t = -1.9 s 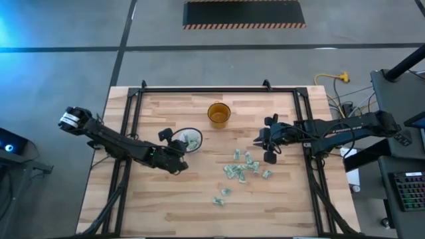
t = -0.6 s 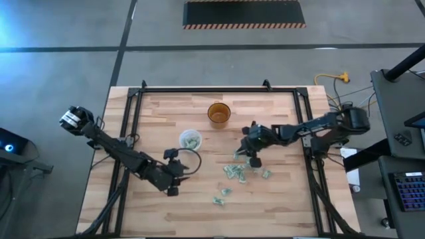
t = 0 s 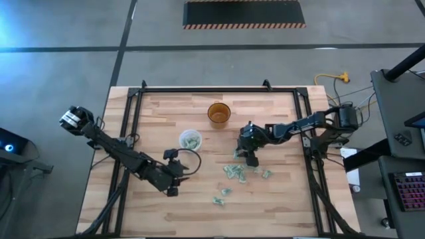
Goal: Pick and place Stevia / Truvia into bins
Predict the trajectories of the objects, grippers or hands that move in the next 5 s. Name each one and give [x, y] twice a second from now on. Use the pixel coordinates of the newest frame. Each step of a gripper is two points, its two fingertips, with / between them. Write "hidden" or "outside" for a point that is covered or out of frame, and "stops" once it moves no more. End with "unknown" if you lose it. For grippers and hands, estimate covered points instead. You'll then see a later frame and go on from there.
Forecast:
green sweetener packet: [236, 154] [236, 153] [237, 152] [235, 150] [231, 148] [224, 143] [212, 140] [195, 138] [193, 141] stops
robot's left gripper: [188, 169]/[189, 177] [188, 169]/[188, 177] [188, 169]/[188, 177] [188, 169]/[188, 177] [188, 169]/[188, 177] [187, 170]/[188, 177] [187, 170]/[187, 178] [187, 171]/[187, 178] [187, 171]/[187, 178] [190, 171]/[190, 178] [209, 189]/[206, 196]
robot's right gripper: [237, 156]/[236, 151] [239, 157]/[238, 150] [239, 154]/[238, 148] [238, 152]/[238, 150] [236, 149]/[236, 149] [223, 144]/[223, 144] [212, 140]/[212, 140] [196, 137]/[196, 137] [197, 142]/[196, 140] [218, 149]/[215, 142] [247, 156]/[245, 151]

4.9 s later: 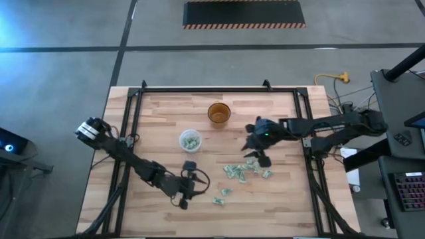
green sweetener packet: [218, 201] [218, 201] [218, 201] [220, 200] [216, 191] [203, 168] [184, 141] [183, 137] [187, 137] stops
robot's left gripper: [206, 184]/[205, 191] [215, 194]/[212, 201] [216, 195]/[214, 202] [216, 197]/[215, 199] [213, 189]/[213, 190] [203, 169]/[203, 169] [182, 142]/[182, 142] [179, 134]/[179, 134] [184, 136]/[184, 136] [184, 134]/[186, 137] [186, 144]/[189, 150]

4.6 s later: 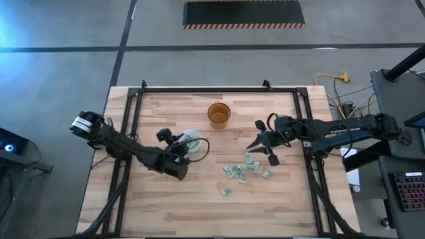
green sweetener packet: [248, 167] [248, 167] [248, 167] [248, 167] [247, 166] [247, 165] [243, 163] [225, 153] [208, 145] [201, 141] [194, 138]
robot's left gripper: [184, 133]/[187, 138] [186, 148]/[189, 155] [188, 157]/[190, 165] [188, 157]/[190, 165] [188, 157]/[190, 165] [188, 157]/[190, 165] [188, 157]/[190, 165] [188, 157]/[190, 165] [184, 176]/[183, 184] stops
robot's right gripper: [248, 152]/[247, 149] [245, 158]/[244, 155] [249, 170]/[248, 167] [248, 168]/[248, 165] [250, 169]/[249, 167] [250, 166]/[250, 164] [248, 165]/[248, 165] [229, 152]/[229, 152] [208, 145]/[208, 145] [194, 135]/[194, 135] [193, 136]/[193, 136]

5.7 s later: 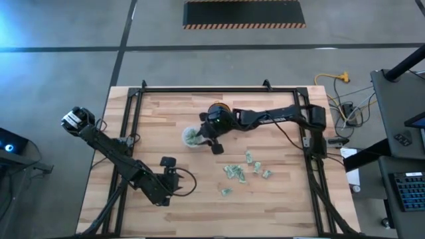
green sweetener packet: [226, 192] [226, 192] [226, 192] [226, 192] [225, 191] [224, 190] [221, 186] [209, 167] [193, 142] [193, 136] [193, 135]
robot's left gripper: [183, 178]/[182, 186] [194, 172]/[194, 180] [210, 175]/[209, 183] [224, 184]/[222, 191] [226, 186]/[225, 194] [224, 187]/[223, 194] [222, 190]/[222, 190] [208, 166]/[208, 166] [192, 145]/[192, 145] [191, 136]/[191, 136] [190, 131]/[191, 136]
robot's right gripper: [198, 145]/[195, 138] [230, 160]/[227, 155] [256, 153]/[256, 149] [264, 156]/[264, 152] [263, 154]/[263, 152] [263, 154]/[263, 152] [263, 154]/[263, 152] [262, 154]/[262, 152] stops

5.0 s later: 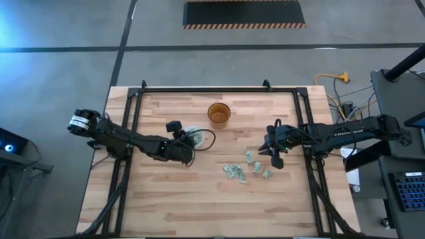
green sweetener packet: [267, 174] [267, 174] [267, 174] [265, 174] [265, 174] [265, 173] hidden [252, 168] [233, 157] [213, 146] [197, 137]
robot's left gripper: [190, 131]/[191, 136] [191, 140]/[193, 148] [191, 155]/[192, 164] [192, 155]/[193, 164] [191, 156]/[192, 164] [191, 156]/[192, 164] [191, 156]/[192, 164] [191, 156]/[192, 164] [190, 156]/[191, 164] [186, 158]/[186, 167] [183, 162]/[183, 170]
robot's right gripper: [259, 154]/[258, 151] [261, 163]/[261, 160] [268, 175]/[268, 172] [267, 179]/[266, 177] [265, 173]/[265, 171] [267, 172]/[266, 170] [267, 169]/[267, 169] [254, 161]/[254, 161] [229, 146]/[229, 146] [216, 141]/[216, 141] [196, 136]/[196, 136]

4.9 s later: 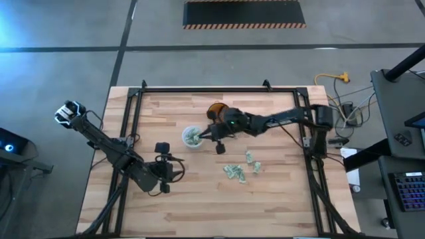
green sweetener packet: [228, 171] [228, 171] [228, 171] [228, 171] [228, 171] [228, 171] [228, 171] [228, 171] [228, 172] [226, 172] [212, 155]
robot's left gripper: [184, 160]/[184, 169] [181, 163]/[181, 172] [181, 163]/[181, 172] [183, 165]/[183, 174] [204, 177]/[202, 185] [220, 169]/[219, 177] [228, 166]/[226, 173] [226, 164]/[225, 172] [225, 168]/[224, 171] [223, 169]/[223, 169] [212, 156]/[212, 156]
robot's right gripper: [198, 137]/[198, 137] [195, 135]/[195, 135] [198, 140]/[197, 136] [213, 148]/[211, 143] [242, 161]/[240, 158] [254, 152]/[253, 150] stops

